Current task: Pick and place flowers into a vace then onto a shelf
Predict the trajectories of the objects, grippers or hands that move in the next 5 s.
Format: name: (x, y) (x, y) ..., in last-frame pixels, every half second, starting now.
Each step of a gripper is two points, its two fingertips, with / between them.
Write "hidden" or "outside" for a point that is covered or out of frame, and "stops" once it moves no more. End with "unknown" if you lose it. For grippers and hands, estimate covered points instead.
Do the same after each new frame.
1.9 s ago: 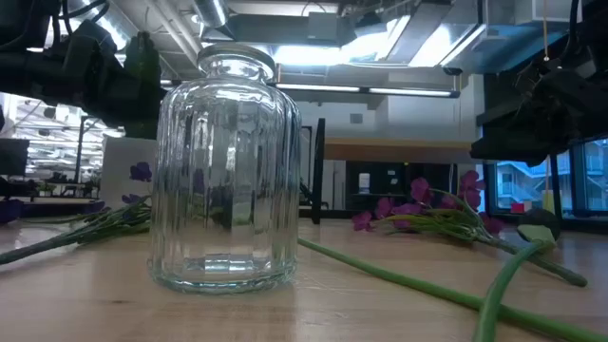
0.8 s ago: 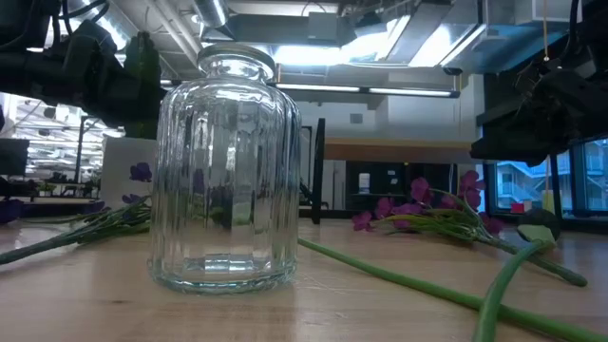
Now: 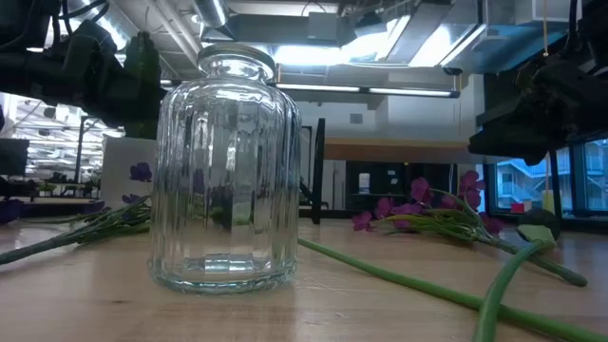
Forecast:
robot's left gripper: (170, 111)/(168, 97) (170, 111)/(168, 97) (171, 110)/(168, 96) (171, 109)/(165, 88) (170, 106)/(161, 74) (171, 108)/(169, 77) (178, 72)/(171, 34) (205, 85)/(220, 61) (117, 146)/(167, 143) (69, 203)/(138, 214) (95, 212)/(160, 221)

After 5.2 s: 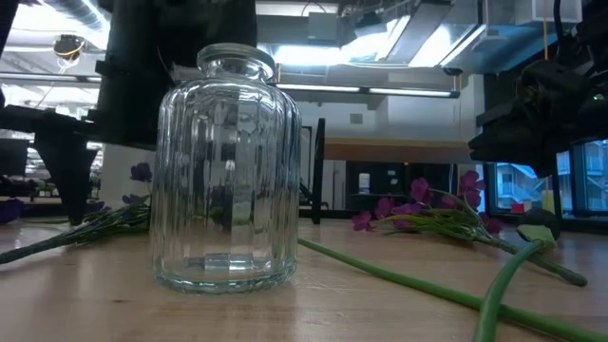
dark purple flower bunch: (103, 220) (103, 220) (107, 227) (108, 202) hidden hidden (274, 22) (274, 36) (265, 40) (254, 48) (247, 60)
robot's left gripper: (81, 226)/(149, 235) (92, 235)/(148, 241) (116, 239)/(141, 240) (136, 223)/(138, 223) (224, 79)/(225, 78) (246, 5)/(247, 4) (286, 11)/(287, 11) (276, 36)/(277, 35) (275, 47)/(276, 47) (262, 70)/(263, 70) (253, 89)/(254, 88)

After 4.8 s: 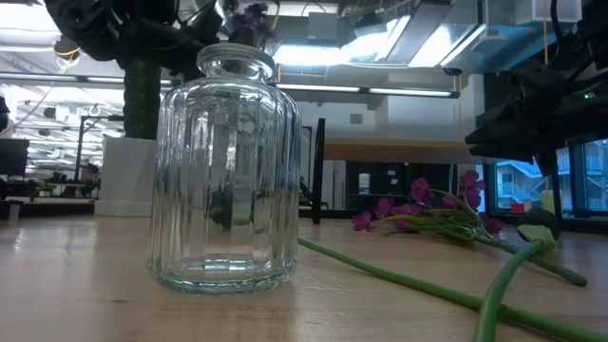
dark purple flower bunch: (247, 55) (248, 68) (253, 85) (263, 94) stops
robot's left gripper: (258, 82)/(258, 82) (253, 93)/(254, 92) (261, 110)/(262, 110) (258, 108)/(266, 104) (239, 109)/(249, 103) (236, 85)/(239, 71) (260, 86)/(262, 73) (261, 111)/(278, 97) (239, 155)/(258, 147) (234, 183)/(254, 177) (230, 183)/(250, 177)

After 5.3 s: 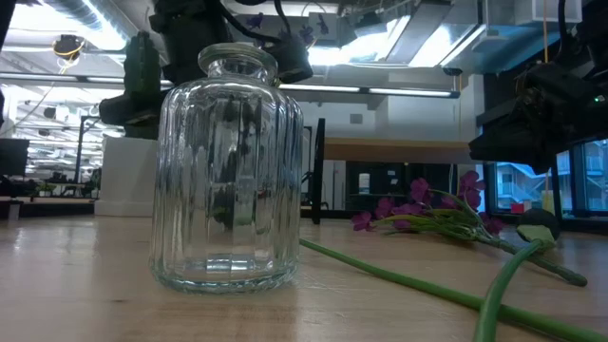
dark long-stemmed rose: (389, 276) (389, 276) (389, 276) (389, 276) (377, 260) (315, 182) (254, 105) (203, 40) (204, 34) (227, 33) (234, 36)
long-stemmed rose with pale leaf: (515, 264) (515, 264) (514, 264) (514, 264) (510, 265) (498, 267) (485, 269) (475, 271) stops
robot's left gripper: (223, 185)/(248, 178) (224, 185)/(263, 173) (224, 185)/(264, 173) (209, 231)/(250, 222) (210, 239)/(239, 235) (215, 232)/(217, 232) (248, 116)/(248, 116) outside outside outside outside

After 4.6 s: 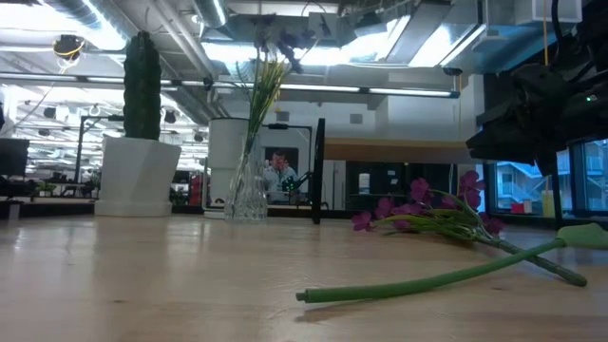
dark long-stemmed rose: (233, 33) (234, 37) (236, 41) (234, 48) (234, 63) (240, 84) (245, 98) (246, 103) stops
robot's left gripper: outside outside outside outside (227, 10)/(227, 9) (245, 51)/(246, 51) (252, 71)/(253, 71) (250, 77)/(252, 76) (245, 74)/(254, 68) (220, 75)/(232, 67) (222, 111)/(233, 106)

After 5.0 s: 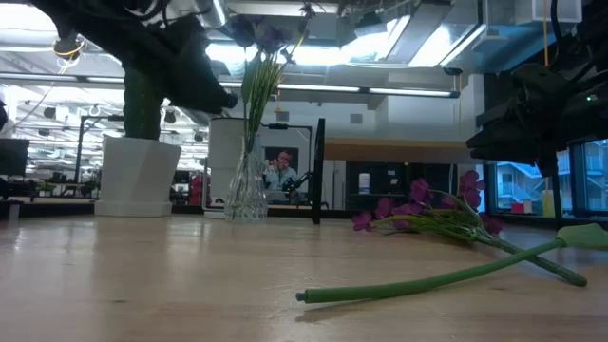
dark purple flower bunch: (261, 94) (261, 94) (261, 94) (261, 94) (266, 87) (287, 49) (311, 16) (342, 11) (357, 19) (357, 22) (359, 24)
dark long-stemmed rose: (245, 105) (245, 105) (245, 105) (245, 105) (250, 96) (277, 56) (306, 20) (339, 15) (350, 25) stops
small cut-glass vase: (247, 183) (247, 183) (247, 183) (247, 183) (254, 174) (290, 127) (324, 79) (348, 66) (358, 99) (354, 105) (354, 106)
robot's left gripper: (222, 111)/(233, 106) (226, 138)/(240, 136) (240, 147)/(255, 143) (251, 150)/(266, 147) (254, 152)/(262, 150) (267, 136)/(273, 133) (318, 38)/(323, 31) (350, 32)/(355, 26) (355, 81)/(361, 78) (353, 84)/(358, 81) (356, 88)/(361, 85)

